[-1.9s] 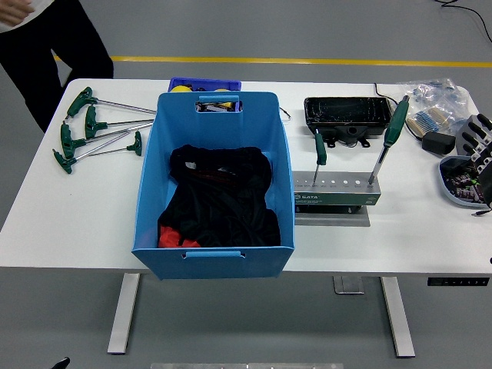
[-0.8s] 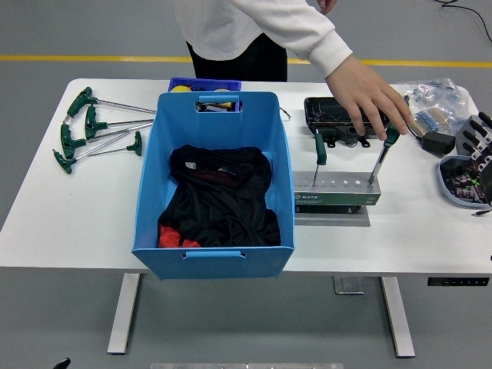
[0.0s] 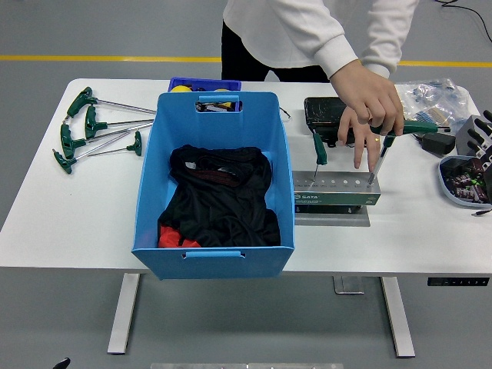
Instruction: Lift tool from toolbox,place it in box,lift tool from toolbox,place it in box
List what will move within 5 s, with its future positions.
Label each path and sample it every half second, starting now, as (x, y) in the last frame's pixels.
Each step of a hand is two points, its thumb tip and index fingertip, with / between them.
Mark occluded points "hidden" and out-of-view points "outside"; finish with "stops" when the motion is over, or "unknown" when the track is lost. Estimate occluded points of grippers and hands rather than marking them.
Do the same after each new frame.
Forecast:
right robot hand: (490, 113)/(485, 111) (490, 109)/(481, 110) outside (394, 111)/(425, 44) (370, 134)/(388, 73) (367, 145)/(382, 102) (368, 149)/(395, 112) (369, 151)/(401, 117) (370, 148)/(403, 117) (372, 146)/(405, 117) (371, 144)/(407, 116)
human hand on the left: (382, 121)/(399, 135) (384, 119)/(402, 129) (235, 43)/(231, 51) (216, 40)/(214, 45) (217, 38)/(214, 44) stops
human hand on the right: (341, 145)/(357, 168) (344, 171)/(358, 181) (354, 171)/(363, 183) (351, 172)/(361, 184) stops

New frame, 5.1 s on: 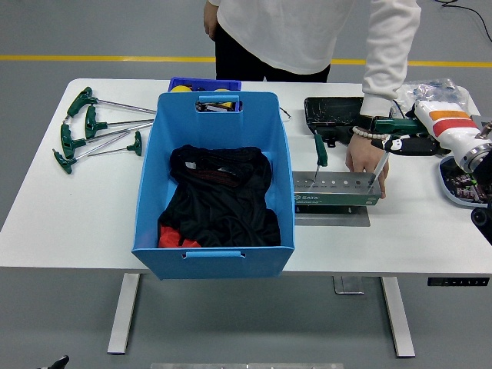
large green T-handle hex key: (401, 143) (406, 129) (412, 103) (404, 76) (340, 81) (262, 142) (238, 193) (204, 227) (195, 234) stops
right robot hand: (371, 143)/(407, 115) (378, 126)/(415, 98) (387, 99)/(429, 67) (379, 74)/(426, 34) (312, 83)/(354, 33) (236, 149)/(260, 95) (228, 191)/(236, 141) (231, 189)/(228, 139) (251, 178)/(246, 126) (271, 183)/(283, 155) (287, 182)/(304, 159)
human hand on the left: (216, 35)/(214, 41) (215, 37)/(212, 43) (213, 41)/(211, 47) (208, 48)/(208, 55) (206, 36)/(204, 43) stops
human hand on the right: (350, 171)/(358, 183) (333, 163)/(346, 177) (315, 148)/(330, 168) (307, 144)/(319, 163) (294, 167)/(304, 178) (297, 170)/(307, 179) (300, 171)/(310, 179) stops

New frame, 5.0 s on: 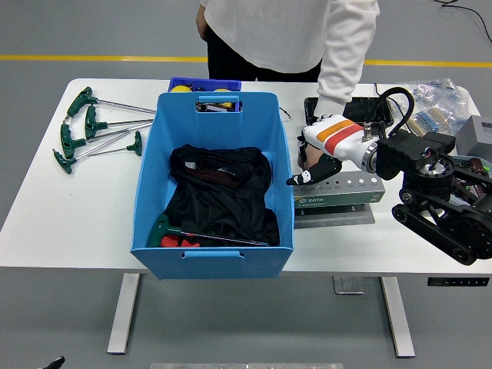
small green T-handle hex key: (321, 163) (322, 163) (322, 164) (323, 166) (325, 168) (326, 168) (323, 159) (310, 135) (278, 139) (253, 181) (237, 205)
right robot hand: (287, 182)/(304, 159) (293, 185)/(313, 164) (297, 191)/(317, 168) (301, 193)/(321, 170) (303, 193)/(324, 170) (302, 191)/(326, 167) (299, 178)/(325, 154) (280, 151)/(311, 122) (248, 156)/(278, 123) (233, 178)/(242, 137) (236, 184)/(226, 127)
human hand on the left: (208, 36)/(206, 42) (208, 36)/(206, 42) (208, 36)/(206, 42) (207, 36)/(205, 42) (207, 37)/(205, 43) (207, 39)/(205, 45) (208, 40)/(206, 47) (209, 41)/(208, 47) (213, 35)/(211, 41) (188, 29)/(186, 36) (112, 21)/(109, 30)
human hand on the right: (301, 168)/(311, 178) (301, 167)/(310, 178) (301, 167)/(310, 178) (302, 168)/(311, 178) (300, 168)/(309, 176) (307, 168)/(316, 177) (313, 163)/(324, 177) (316, 163)/(325, 176) (316, 155)/(324, 172) (295, 84)/(304, 90) (247, 26)/(254, 21)

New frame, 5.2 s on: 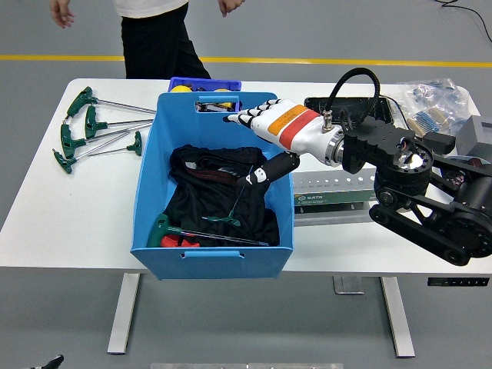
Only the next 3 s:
right robot hand: (238, 182)/(224, 119) (288, 113)/(291, 60) (382, 74)/(377, 52) (452, 83)/(429, 84) (459, 106)/(432, 107) (455, 110)/(429, 111) (452, 115)/(428, 112)

